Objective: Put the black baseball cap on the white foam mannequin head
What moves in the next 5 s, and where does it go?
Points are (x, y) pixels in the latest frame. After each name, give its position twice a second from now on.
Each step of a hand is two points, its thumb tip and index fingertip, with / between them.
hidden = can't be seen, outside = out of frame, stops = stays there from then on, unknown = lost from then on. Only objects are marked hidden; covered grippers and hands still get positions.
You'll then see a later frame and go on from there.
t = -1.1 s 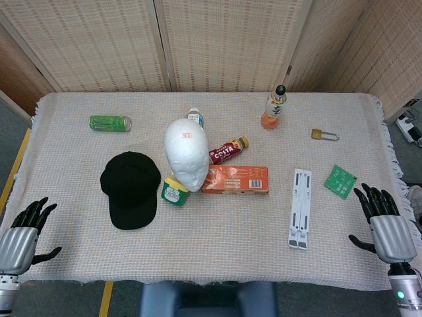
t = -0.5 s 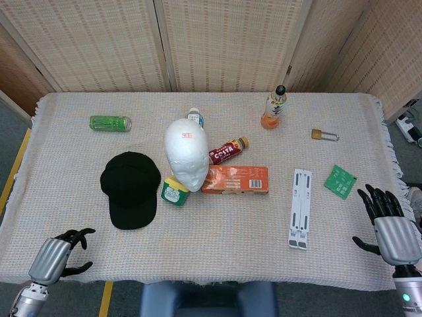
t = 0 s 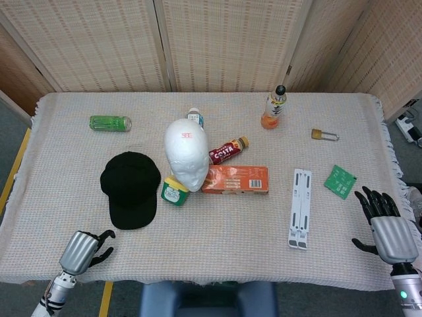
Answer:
black baseball cap: (131, 189) (131, 189) (131, 189) (129, 184) (127, 174) (126, 156) (131, 130) (180, 119) (191, 145) (188, 160) (187, 161)
left robot hand: (113, 248)/(114, 237) (129, 238)/(133, 227) (133, 232)/(133, 219) (126, 221)/(126, 208) (118, 208)/(116, 196) (110, 187)/(107, 177) (109, 158)/(107, 151) (155, 149)/(152, 143) (175, 182)/(175, 174) (165, 203)/(168, 186) (138, 214)/(139, 178)
right robot hand: (352, 239)/(355, 192) (355, 238)/(359, 190) (358, 238)/(363, 190) (355, 242)/(357, 193) (353, 245)/(353, 195) (352, 247)/(352, 198) (353, 248)/(353, 198) (359, 246)/(362, 194) (364, 245)/(368, 193) stops

